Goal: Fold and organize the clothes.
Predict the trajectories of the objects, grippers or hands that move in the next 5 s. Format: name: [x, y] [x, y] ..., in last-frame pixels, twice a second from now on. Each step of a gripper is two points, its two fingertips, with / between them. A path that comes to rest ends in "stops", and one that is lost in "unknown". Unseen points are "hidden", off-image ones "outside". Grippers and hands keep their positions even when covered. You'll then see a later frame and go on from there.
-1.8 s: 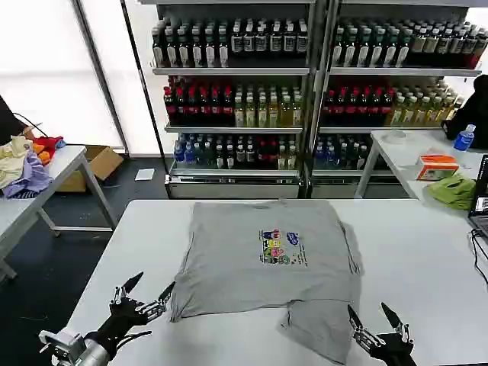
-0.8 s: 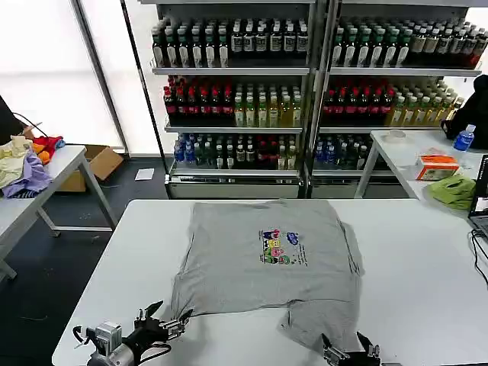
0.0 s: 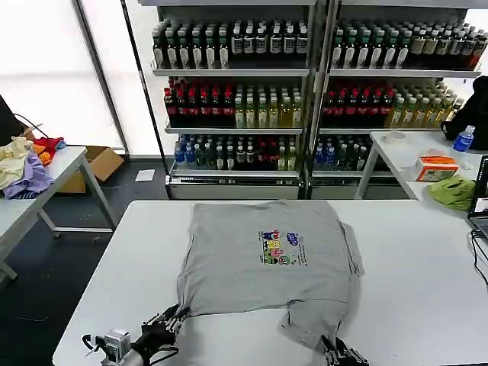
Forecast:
gray printed shirt: [271, 265] [268, 268] [266, 273] [265, 274] [266, 260] [266, 252] [265, 252] [265, 252] [266, 252] [267, 253] [265, 259]
robot's left gripper: [185, 314]/[186, 314] [180, 310]/[180, 311] [171, 318]/[172, 318] [172, 303]/[173, 303] [174, 271]/[176, 271] [159, 255]/[183, 258] [151, 262]/[176, 265] [162, 275]/[186, 278] [182, 283]/[183, 283] [185, 284]/[186, 284] [179, 284]/[179, 284]
robot's right gripper: [326, 342]/[326, 342] [324, 341]/[324, 341] [328, 362]/[328, 362] [330, 299]/[330, 299] [323, 253]/[323, 253] [306, 244]/[331, 242] [324, 259]/[351, 258] [341, 280]/[341, 280] [339, 288]/[339, 288] [339, 288]/[339, 288] [345, 293]/[345, 293]

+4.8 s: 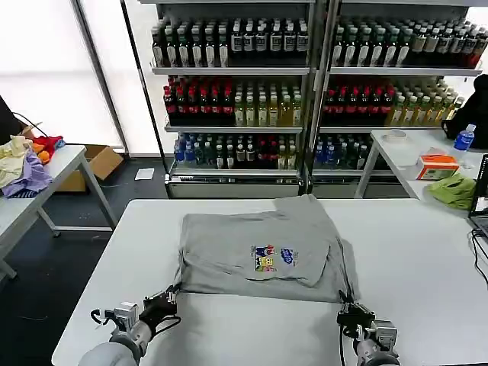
gray printed shirt: [266, 254] [263, 266] [261, 278] [258, 290] [258, 290] [258, 290] [258, 290] [258, 290] [257, 288] [255, 286] [254, 292]
robot's left gripper: [182, 283]/[183, 283] [175, 292]/[176, 292] [153, 322]/[181, 328] [133, 309]/[163, 316] [145, 263]/[169, 272] [157, 242]/[178, 251] [171, 242]/[178, 245] [179, 252]/[180, 252] [182, 249]/[182, 249] [175, 239]/[176, 239] [169, 253]/[169, 253]
robot's right gripper: [342, 290]/[342, 290] [350, 305]/[350, 305] [338, 325]/[369, 325] [335, 282]/[364, 280] [323, 234]/[346, 230] [313, 218]/[332, 213] [310, 216]/[310, 216] [300, 219]/[300, 219] [299, 212]/[299, 212] [307, 210]/[307, 210] [320, 245]/[320, 245]

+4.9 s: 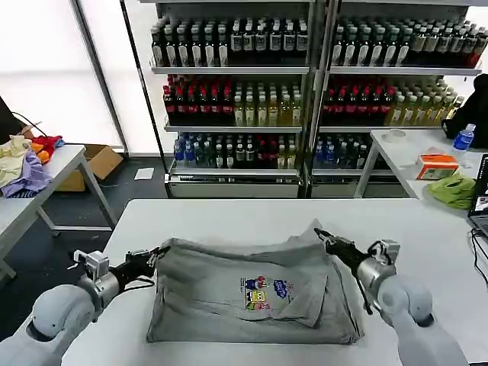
gray printed shirt: [254, 290] [255, 297] [256, 303] [256, 308] [256, 308] [257, 308] [255, 308] [234, 306] [179, 296] [164, 289] [183, 294]
robot's left gripper: [170, 248]/[170, 248] [153, 274]/[175, 286] [143, 284]/[167, 297] [135, 276]/[162, 284] [142, 297]/[171, 296] [167, 311]/[170, 310] [171, 313]/[172, 313] [152, 303]/[153, 303] [77, 267]/[78, 267] [90, 238]/[91, 238] [169, 256]/[170, 257]
robot's right gripper: [318, 236]/[318, 236] [313, 278]/[331, 279] [324, 281]/[348, 282] [347, 264]/[374, 263] [351, 267]/[378, 265] [351, 268]/[378, 267] [348, 268]/[375, 267] [347, 270]/[374, 268] [348, 271]/[375, 270] [350, 271]/[378, 270] [350, 274]/[378, 273]

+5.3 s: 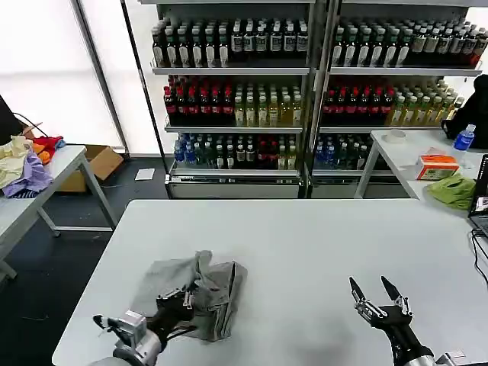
gray printed shirt: [190, 298] [190, 299] [190, 299] [190, 300] [190, 299] [190, 299] [176, 295] [140, 285] [137, 277] [166, 278] [208, 287]
robot's left gripper: [189, 275]/[214, 282] [209, 290]/[234, 298] [177, 258]/[206, 264] [148, 267]/[176, 269] [140, 284]/[164, 284] [155, 286]/[155, 286] [156, 288]/[157, 288] [115, 263]/[116, 263] [87, 234]/[87, 234] [208, 269]/[209, 269] [236, 257]/[259, 250]
robot's right gripper: [350, 274]/[377, 273] [349, 270]/[376, 269] [342, 270]/[369, 268] [343, 273]/[371, 271] [343, 271]/[370, 270] [344, 273]/[371, 271] [345, 273]/[372, 272] [346, 271]/[373, 271] [346, 273]/[373, 273] [351, 275]/[379, 276] [332, 278]/[359, 278]

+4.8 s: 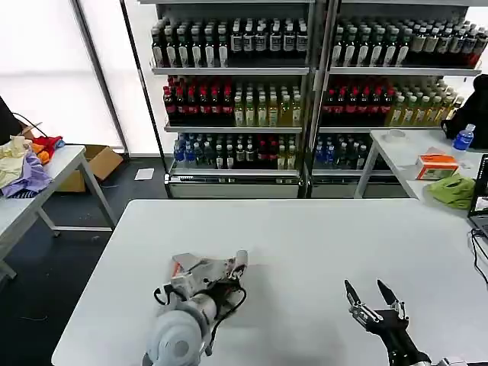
gray printed shirt: [204, 286] [215, 288] [222, 290] [224, 290] [248, 293] [288, 296] [294, 296] stops
robot's left gripper: [231, 270]/[254, 265] [237, 245]/[259, 237] [203, 229]/[225, 221] [178, 223]/[200, 213] [167, 221]/[189, 210] [165, 222]/[186, 211] [161, 221]/[182, 210] [162, 228]/[183, 218] [156, 229]/[179, 221] [154, 234]/[181, 234] [155, 240]/[186, 244]
robot's right gripper: [345, 277]/[373, 277] [303, 278]/[328, 278] [267, 275]/[267, 275] [253, 277]/[253, 277] [276, 279]/[276, 279] [317, 283]/[342, 285] [325, 261]/[352, 261] [310, 283]/[335, 281] [323, 264]/[349, 260] [373, 247]/[403, 244] [389, 249]/[420, 247]

